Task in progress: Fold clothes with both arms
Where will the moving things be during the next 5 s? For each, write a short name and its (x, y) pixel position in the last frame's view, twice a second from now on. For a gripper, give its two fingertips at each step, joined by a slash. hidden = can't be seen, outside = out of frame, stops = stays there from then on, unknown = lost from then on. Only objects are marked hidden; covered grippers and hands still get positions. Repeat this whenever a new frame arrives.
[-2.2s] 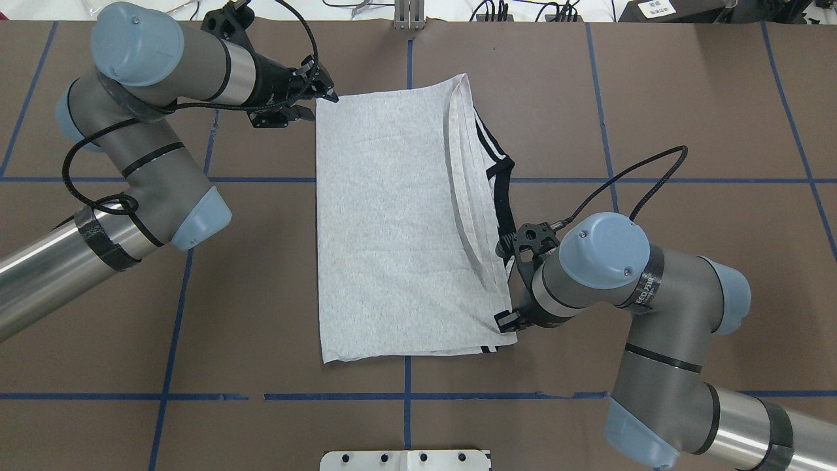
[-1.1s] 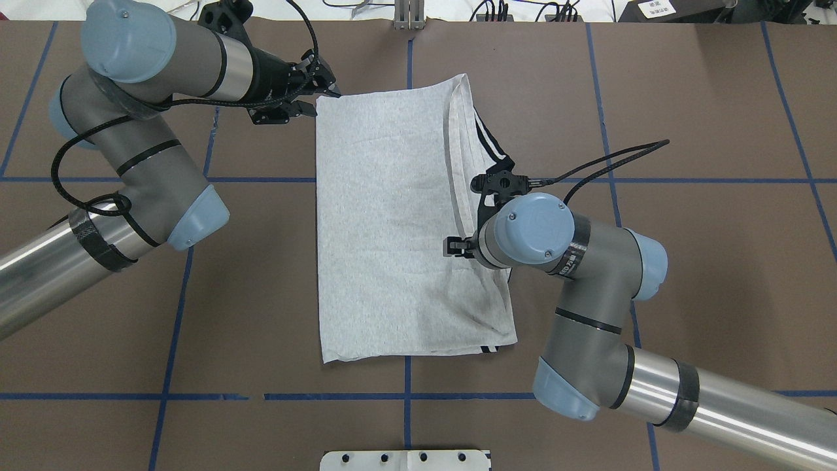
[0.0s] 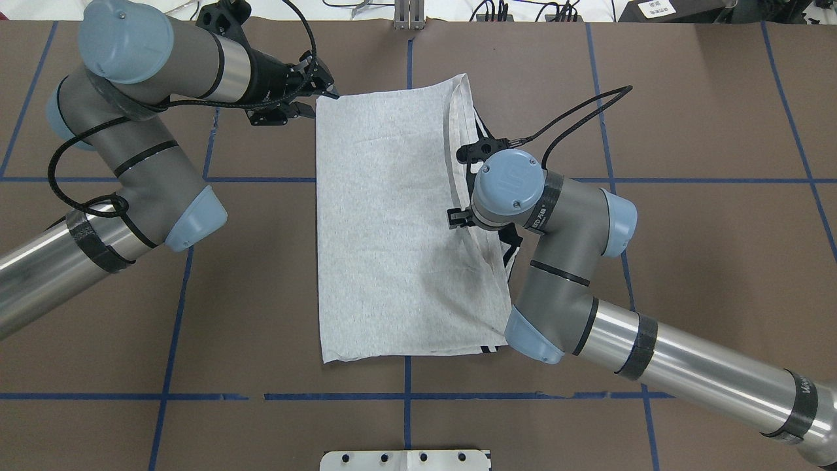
robot's right gripper: (465, 223)/(506, 216) (496, 220)/(537, 209) (490, 220)/(535, 216) (459, 261)/(502, 277) (477, 299)/(516, 326) (477, 307)/(513, 338) (475, 311)/(511, 341) (470, 312)/(499, 337) (467, 314)/(491, 336) (469, 325)/(485, 338) (475, 328)/(477, 331)

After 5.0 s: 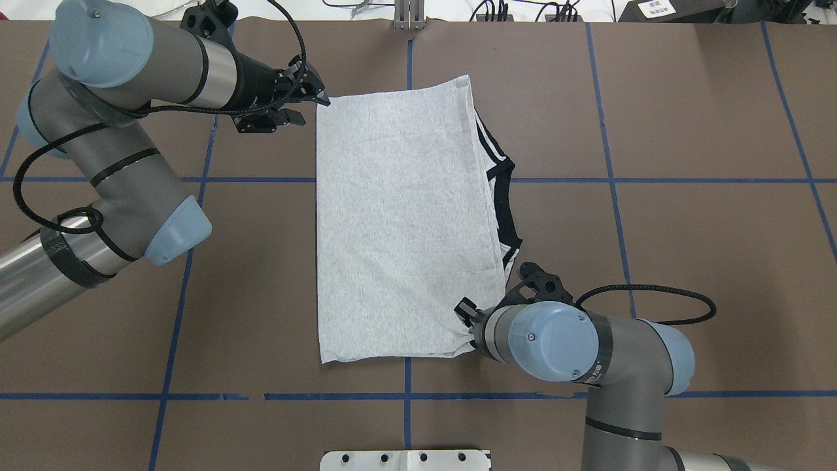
grey shirt with black stripes: (411, 222) (411, 226) (412, 232) (412, 232) (412, 233) (412, 233) (414, 236) (422, 242) (418, 203) (418, 198) (416, 192)
robot's left gripper: (303, 120)/(326, 102) (288, 202)/(312, 184) (309, 302)/(333, 282) (310, 360)/(337, 338) (310, 373)/(337, 352) (319, 373)/(334, 361) (331, 362)/(332, 362) (338, 327)/(339, 327) (328, 221)/(329, 220) (327, 167)/(328, 167) (329, 150)/(330, 149)
robot's right gripper: (475, 329)/(477, 331) (474, 329)/(477, 331) (471, 337)/(473, 339) (471, 338)/(473, 341) (470, 339)/(473, 341) (470, 339)/(473, 342) (475, 340)/(477, 342) (500, 335)/(503, 338) (488, 231)/(490, 234) (471, 166)/(474, 169) (465, 143)/(467, 145)

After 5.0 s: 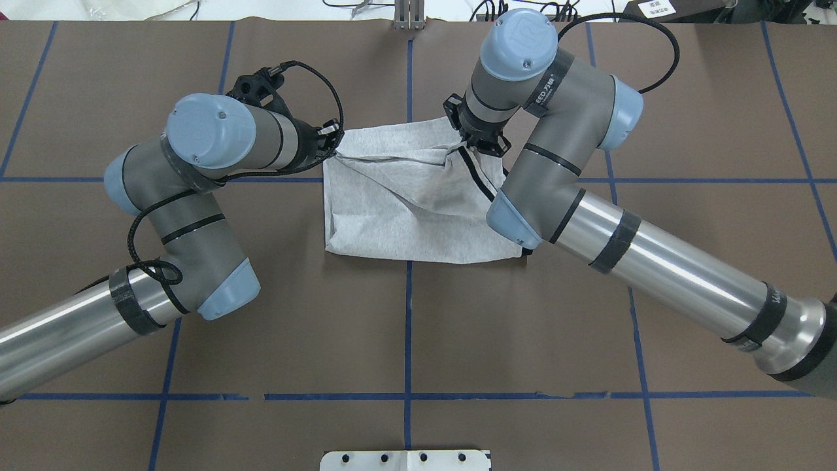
grey shirt with black stripes: (417, 194) (408, 181) (407, 179) (407, 179) (407, 179) (407, 178) (419, 160) (426, 149) stops
robot's left gripper: (330, 152)/(331, 151) (309, 115)/(310, 114) (279, 89)/(301, 81) (271, 79)/(292, 70) (247, 74)/(268, 64) (246, 73)/(267, 63) (245, 71)/(267, 61) (239, 77)/(261, 67) (208, 99)/(230, 96) (118, 113)/(140, 117) outside/(18, 103)
robot's right gripper: (465, 145)/(467, 147) (466, 108)/(483, 119) (501, 52)/(542, 70) (464, 91)/(505, 112) (440, 151)/(455, 158) (442, 137)/(442, 137) (474, 89)/(474, 89) (500, 75)/(500, 75) (581, 89)/(581, 89) (715, 126)/(715, 126) (823, 162)/outside

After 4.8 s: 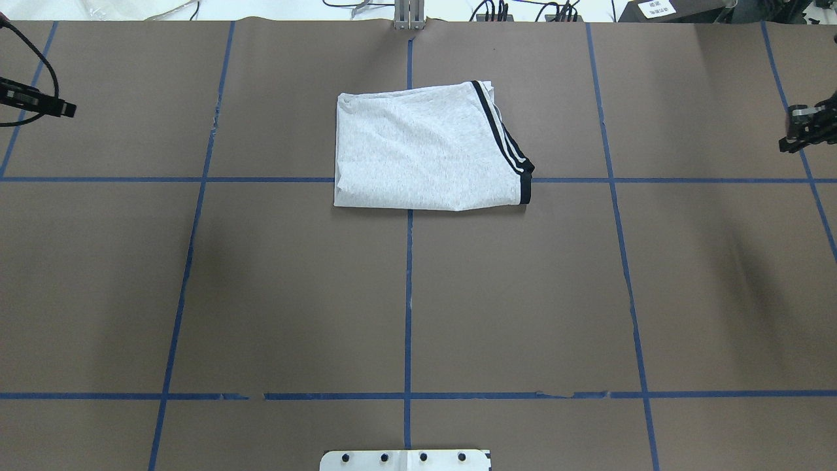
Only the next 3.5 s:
robot's left gripper: (42, 101)/(66, 110) outside outside outside outside outside outside outside
robot's right gripper: (785, 149)/(793, 149) outside outside stops

